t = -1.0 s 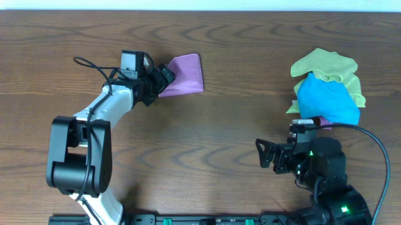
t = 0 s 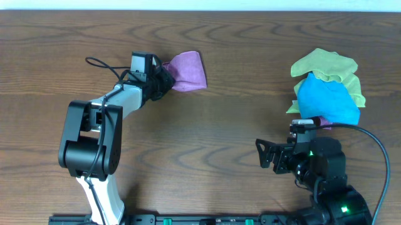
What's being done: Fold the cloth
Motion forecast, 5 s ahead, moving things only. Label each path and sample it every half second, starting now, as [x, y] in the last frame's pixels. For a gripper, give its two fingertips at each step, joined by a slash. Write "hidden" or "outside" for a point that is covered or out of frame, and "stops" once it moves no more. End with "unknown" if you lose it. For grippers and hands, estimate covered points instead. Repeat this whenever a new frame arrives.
folded purple cloth: [186, 72] [166, 44] [132, 11] [118, 26] [116, 36] [116, 38] stops
robot's left gripper: [173, 81]/[173, 81] [156, 40]/[157, 40] [120, 9]/[120, 9] [111, 21]/[111, 21] [112, 37]/[113, 37] [104, 62]/[122, 46] [90, 49]/[113, 34] [75, 52]/[103, 36] [59, 85]/[94, 68] [41, 122]/[83, 105] [59, 130]/[96, 116]

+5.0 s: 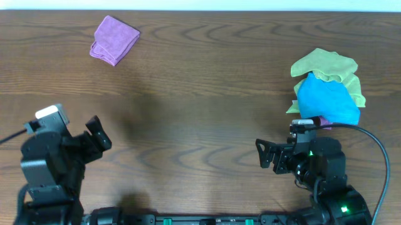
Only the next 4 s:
robot's left gripper: [59, 130]/[96, 116] [83, 146]/[117, 138] [99, 152]/[131, 151] [106, 155]/[137, 157] stops
robot's right gripper: [257, 141]/[286, 140] [257, 141]/[286, 140] [257, 141]/[286, 140] [257, 141]/[286, 140] [257, 141]/[286, 140] [265, 142]/[295, 143] [279, 152]/[311, 152] stops

